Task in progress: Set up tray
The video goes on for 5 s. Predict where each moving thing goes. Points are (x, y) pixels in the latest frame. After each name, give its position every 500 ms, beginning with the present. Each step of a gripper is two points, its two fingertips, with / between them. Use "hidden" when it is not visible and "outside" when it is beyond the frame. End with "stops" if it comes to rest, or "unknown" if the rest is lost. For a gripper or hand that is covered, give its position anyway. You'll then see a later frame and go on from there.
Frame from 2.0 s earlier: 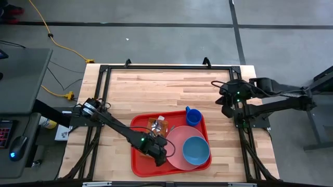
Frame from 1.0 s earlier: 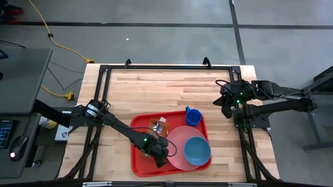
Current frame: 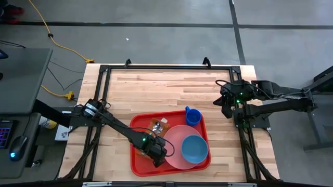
robot's left gripper: (155, 153)/(155, 154) (150, 150)/(150, 150) (153, 150)/(155, 153) (154, 148)/(156, 153) (151, 146)/(156, 154) (151, 147)/(157, 154) (151, 149)/(157, 155) stops

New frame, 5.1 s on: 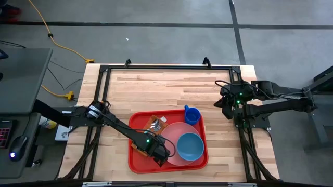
robot's left gripper: (152, 150)/(159, 156) (152, 151)/(158, 158) (152, 151)/(157, 156) (153, 152)/(154, 153) (153, 152)/(154, 153) (149, 147)/(150, 148) (150, 147)/(151, 148) (144, 143)/(146, 144) (141, 145)/(142, 146) (142, 147)/(143, 148) (144, 145)/(145, 146)

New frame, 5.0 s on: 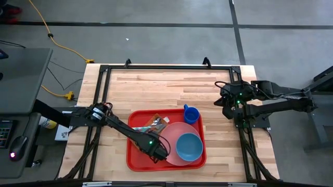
robot's left gripper: (144, 145)/(145, 146) (142, 145)/(144, 148) (139, 139)/(146, 148) (139, 144)/(139, 144) (136, 145)/(136, 145) (147, 119)/(147, 120) (135, 105)/(135, 105) (125, 96)/(125, 97) (117, 90)/(117, 91) (114, 88)/(114, 89) (110, 83)/(110, 84)
robot's right gripper: (214, 104)/(214, 104) (214, 104)/(214, 104) (214, 104)/(214, 104) (214, 104)/(214, 104) (211, 105)/(211, 105) (186, 110)/(186, 110) (167, 117)/(167, 117) (154, 117)/(154, 117) (155, 119)/(155, 119) (153, 126)/(153, 126) (147, 130)/(147, 130)

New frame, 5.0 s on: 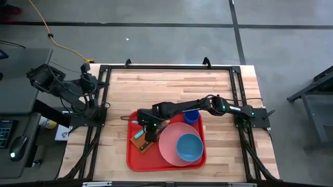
fork with pale patterned handle: (147, 124) (147, 124) (147, 124) (147, 124) (146, 127) (146, 132) (146, 134) stops
robot's left gripper: (110, 84)/(110, 84) (110, 83)/(110, 84) (109, 82)/(109, 83) (109, 82)/(109, 82) (109, 81)/(109, 83) (109, 81)/(109, 83) (109, 82)/(109, 83) (109, 82)/(109, 83) (109, 81)/(109, 83) (109, 89)/(109, 89) (121, 115)/(121, 115)
robot's right gripper: (148, 131)/(148, 131) (138, 118)/(138, 118) (138, 117)/(138, 117) (141, 119)/(141, 119) (141, 125)/(141, 125) (140, 132)/(140, 132) (141, 138)/(141, 138) (146, 116)/(146, 116) (158, 116)/(158, 116) (161, 124)/(161, 124) (167, 103)/(167, 103)

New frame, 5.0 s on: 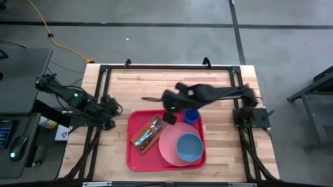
robot's left gripper: (119, 113)/(119, 113) (131, 132)/(131, 133) (133, 137)/(133, 137) (134, 140)/(134, 140) (134, 146)/(134, 146) (134, 145)/(135, 145) stops
robot's right gripper: (166, 105)/(166, 105) (189, 96)/(189, 96) (194, 102)/(194, 102) (196, 103)/(196, 103) (197, 103)/(197, 103) (197, 109)/(197, 109) (204, 122)/(204, 122) (205, 126)/(205, 126) (204, 123)/(204, 123) (201, 123)/(204, 122) (198, 124)/(201, 122)

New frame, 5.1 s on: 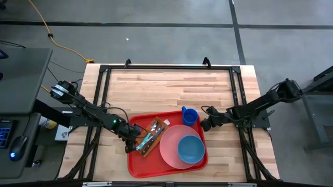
robot's left gripper: (135, 143)/(136, 144) (135, 143)/(136, 144) (135, 143)/(136, 144) (135, 143)/(135, 144) (136, 143)/(136, 143) (130, 146)/(130, 147) (132, 141)/(132, 141) (150, 126)/(149, 127) (152, 121)/(152, 121) stops

